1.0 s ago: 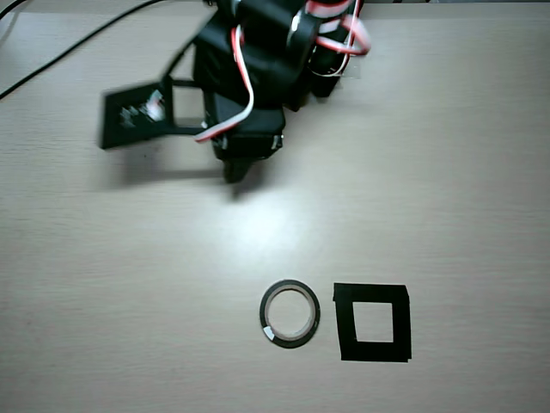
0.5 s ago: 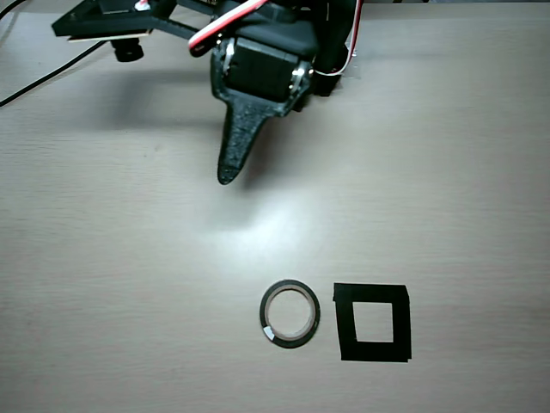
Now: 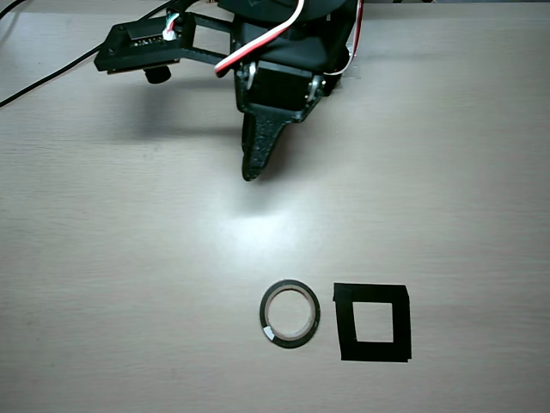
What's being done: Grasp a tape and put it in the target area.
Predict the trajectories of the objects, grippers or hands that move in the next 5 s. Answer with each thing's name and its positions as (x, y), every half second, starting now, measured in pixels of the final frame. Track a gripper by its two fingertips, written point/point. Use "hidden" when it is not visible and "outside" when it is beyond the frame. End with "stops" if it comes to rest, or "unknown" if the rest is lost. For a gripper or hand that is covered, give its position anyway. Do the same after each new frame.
black tape roll: (290, 313) (290, 313) (290, 313) (290, 313) (290, 313) (290, 313) (290, 313) (290, 313) (296, 315) (329, 323) (376, 331)
black robot gripper: (248, 180)/(247, 155) (259, 176)/(255, 151) (265, 179)/(259, 154) (273, 188)/(265, 162) (285, 201)/(273, 174) (296, 238)/(280, 209) (299, 274)/(279, 245) (299, 293)/(281, 269) (298, 300)/(284, 279) (333, 305)/(322, 289) (379, 311)/(369, 298)

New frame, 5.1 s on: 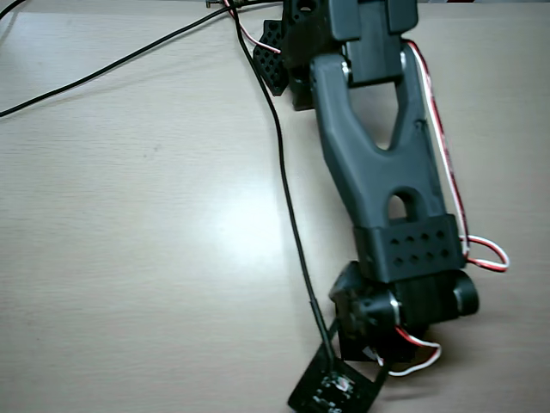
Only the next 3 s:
black tape roll: (388, 332) hidden hidden hidden hidden hidden (378, 321)
black robot gripper: (389, 312)/(380, 299) (398, 324)/(388, 311) (381, 316)/(371, 303) (382, 304)/(372, 291) (392, 315)/(375, 294) (388, 325)/(368, 298) (313, 285)/(296, 258)

